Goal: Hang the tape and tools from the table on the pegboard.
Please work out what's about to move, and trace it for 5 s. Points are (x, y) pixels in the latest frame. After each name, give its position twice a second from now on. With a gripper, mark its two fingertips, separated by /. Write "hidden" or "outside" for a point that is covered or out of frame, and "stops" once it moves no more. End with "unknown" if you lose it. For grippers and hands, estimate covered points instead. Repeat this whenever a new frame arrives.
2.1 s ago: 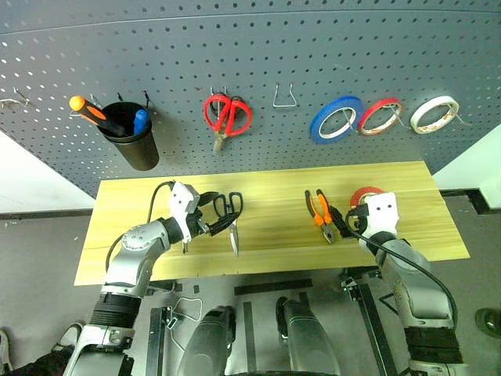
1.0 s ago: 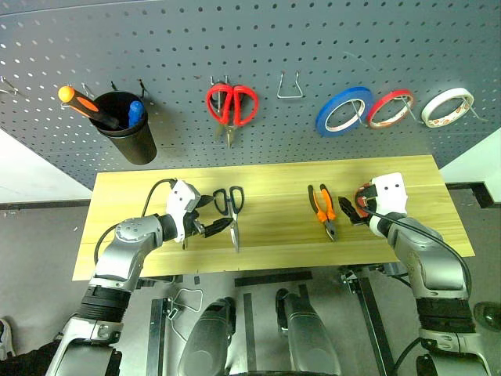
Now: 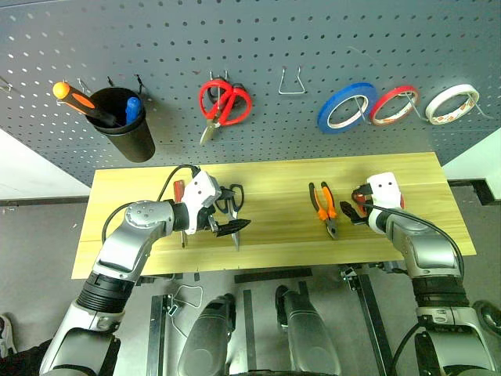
large red tape roll: (380, 199) (380, 199) (380, 199) (379, 199) (378, 200) (381, 208) (386, 222) (430, 179) (433, 146) (426, 120) (417, 120)
left gripper: (236, 193)/(251, 221) (235, 197)/(250, 226) (234, 196)/(249, 225) (232, 194)/(247, 223) (232, 194)/(247, 222) (232, 192)/(247, 221) (231, 187)/(247, 219) (239, 169)/(257, 200) (245, 159)/(262, 192) (248, 156)/(265, 190) (247, 154)/(265, 190)
right gripper: (341, 201)/(368, 190) (351, 199)/(373, 187) (353, 199)/(375, 187) (355, 200)/(377, 188) (352, 203)/(374, 191) (357, 208)/(369, 202) (362, 224)/(373, 218) (398, 182)/(414, 179) (401, 150)/(419, 148) (395, 125)/(413, 123) (386, 126)/(404, 123)

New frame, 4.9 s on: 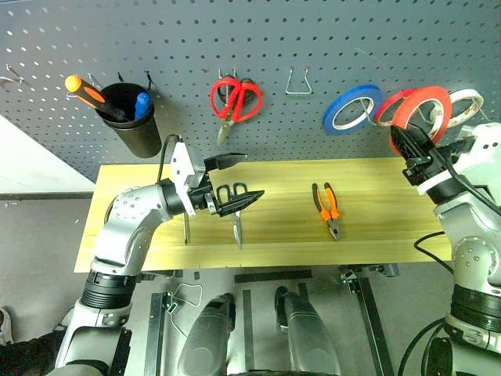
large red tape roll: (421, 121) (400, 117) (406, 114) (402, 114) (413, 107) (414, 101) (410, 98) (414, 95) stops
orange and black pliers: (329, 211) (327, 210) (327, 210) (327, 210) (329, 206) (328, 202) (326, 200) (326, 199) (326, 199) (326, 196) (326, 181)
blue-handled scissors: (235, 208) (234, 208) (234, 208) (233, 208) (233, 203) (231, 201) stops
red-handled screwdriver: (185, 207) (184, 207) (184, 207) (183, 207) (183, 203) (179, 201) stops
left gripper: (247, 155)/(265, 190) (247, 150)/(265, 186) (246, 148)/(265, 183) (235, 157)/(255, 191) (224, 182)/(244, 212) (225, 198)/(243, 229) (226, 200)/(244, 230) (226, 201)/(244, 231) (228, 203)/(246, 233) (225, 203)/(244, 233) (223, 190)/(243, 219)
right gripper: (391, 126)/(409, 124) (369, 124)/(384, 121) (358, 135)/(392, 132) (340, 177)/(376, 170) (326, 180)/(359, 171) (326, 195)/(351, 180) (320, 201)/(344, 185) (317, 203)/(340, 187) (314, 203)/(337, 188) (318, 200)/(333, 192) (317, 189)/(335, 180)

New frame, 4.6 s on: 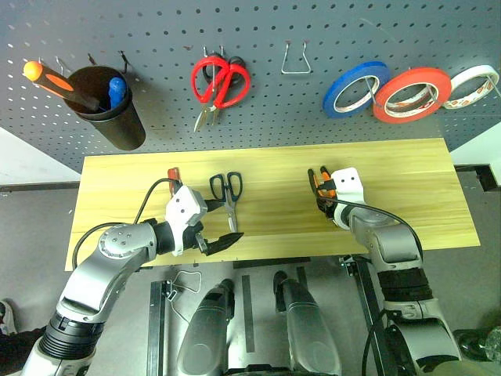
orange and black pliers: (326, 196) (326, 177) (326, 159) (317, 43) (303, 20) (302, 17) (309, 10) (315, 4) (312, 19) (308, 35) (306, 43)
left gripper: (225, 203)/(244, 233) (223, 187)/(243, 216) (220, 171)/(242, 200) (212, 161)/(236, 188) (213, 161)/(238, 186) (214, 162)/(240, 189) (202, 143)/(233, 171) (186, 121)/(224, 149) (187, 121)/(224, 149) (187, 122)/(224, 149) (189, 129)/(226, 156)
right gripper: (318, 200)/(333, 192) (316, 186)/(336, 177) (315, 173)/(339, 161) (298, 67)/(334, 50) (284, 22)/(322, 13) (282, 17)/(319, 9) (289, 8)/(326, 3) (297, 0)/(332, 0) (293, 19)/(329, 16) (286, 37)/(326, 32) (281, 48)/(324, 41)

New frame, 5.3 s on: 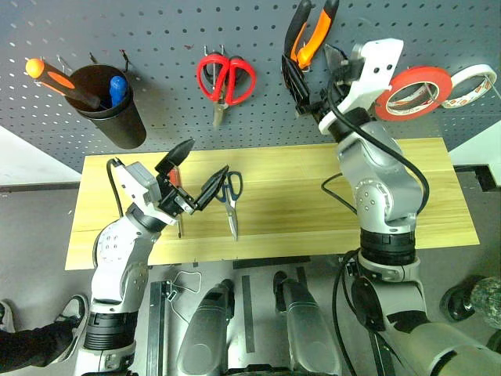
blue-handled scissors: (229, 198) (229, 198) (230, 198) (230, 198) (230, 198) (229, 198) (227, 198) (224, 197) (238, 194) (253, 177) (236, 137)
left gripper: (194, 139)/(229, 165) (191, 148)/(224, 173) (182, 184)/(219, 194) (192, 205)/(231, 206) (202, 206)/(240, 204) (205, 206)/(240, 204) (213, 206)/(236, 205) (219, 206)/(229, 205) (233, 203)/(238, 204) (243, 188)/(249, 190) (224, 153)/(232, 156)
right gripper: (283, 55)/(325, 44) (287, 120)/(322, 98) (278, 176)/(309, 152) (272, 209)/(299, 183) (271, 220)/(295, 191) (270, 221)/(294, 191) (271, 220)/(296, 190) (272, 217)/(297, 187) (273, 214)/(298, 184) (289, 211)/(315, 178) (312, 194)/(338, 158)

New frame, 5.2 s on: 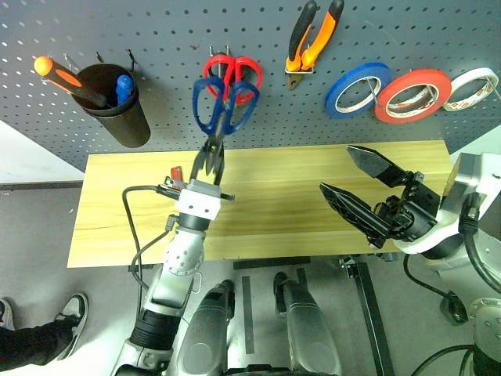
blue-handled scissors: (222, 117) (214, 100) (219, 101) (219, 97) (229, 99) (234, 98) stops
left gripper: (210, 136)/(219, 139) (203, 124)/(214, 126) (208, 123)/(218, 125) (209, 118)/(218, 120) (195, 133)/(218, 140) (155, 179)/(179, 183) (146, 175)/(173, 175) (150, 178)/(178, 177) (159, 182)/(184, 181) (170, 187)/(187, 186) (183, 186)/(192, 187)
right gripper: (320, 184)/(347, 146) (315, 186)/(342, 149) (314, 187)/(340, 149) (312, 188)/(338, 150) (311, 189)/(337, 152) (310, 195)/(337, 158) (285, 226)/(307, 188) (267, 246)/(287, 208) (265, 242)/(285, 204) (266, 239)/(285, 202) (267, 237)/(287, 199)

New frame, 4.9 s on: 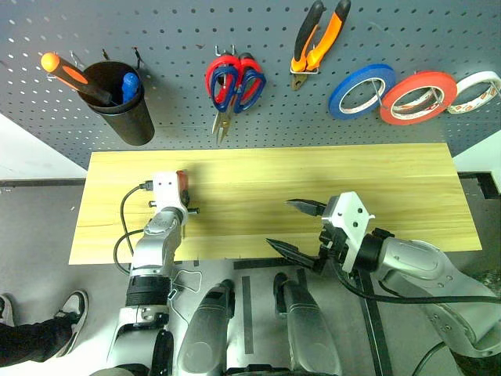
large red tape roll: (417, 98) (417, 98) (419, 98) (419, 98) (419, 98) (417, 98) (415, 97) (414, 96) (407, 95) (402, 112) (395, 138)
orange and black pliers: (316, 45) (316, 45) (318, 45) (318, 45) (318, 45) (316, 45) (313, 45) (312, 45) (305, 45) (306, 66) (308, 97)
blue-handled scissors: (234, 96) (234, 96) (236, 96) (236, 96) (236, 96) (234, 96) (231, 96) (231, 96) (227, 96) (235, 109) (247, 130)
red-handled screwdriver: (182, 199) (207, 182) (211, 144) (159, 63) (116, 21) (95, 20) (102, 32) (106, 42) (99, 68) (120, 84) (156, 110)
left gripper: (178, 190)/(186, 190) (205, 173)/(216, 177) (204, 132)/(223, 139) (146, 38)/(178, 42) (93, 0)/(137, 0) (73, 0)/(113, 1) (85, 4)/(115, 8) (89, 15)/(118, 20) (58, 7)/(150, 15) (115, 55)/(205, 64) (217, 139)/(251, 161)
right gripper: (266, 239)/(286, 201) (273, 230)/(293, 190) (278, 216)/(299, 174) (280, 212)/(298, 170) (281, 211)/(298, 169) (284, 200)/(302, 158) (291, 178)/(311, 136) (297, 167)/(319, 125) (295, 175)/(315, 132) (283, 191)/(302, 149) (272, 206)/(290, 168)

